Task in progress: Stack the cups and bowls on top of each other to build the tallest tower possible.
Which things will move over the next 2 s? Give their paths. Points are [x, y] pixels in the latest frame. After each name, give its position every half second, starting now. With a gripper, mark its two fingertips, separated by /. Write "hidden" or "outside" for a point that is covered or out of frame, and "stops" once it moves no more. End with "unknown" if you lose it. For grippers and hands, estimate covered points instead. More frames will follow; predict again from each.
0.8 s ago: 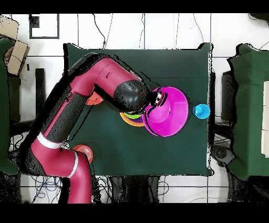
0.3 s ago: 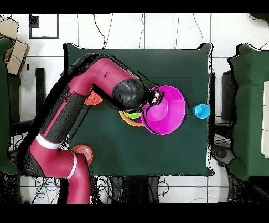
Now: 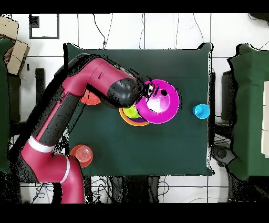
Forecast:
magenta bowl: [157, 101] [166, 97] [172, 95] stops
gripper: [144, 82]/[152, 85] [134, 73]/[143, 77] [139, 79]/[148, 84] [146, 84]/[154, 90] [152, 84]/[160, 90]

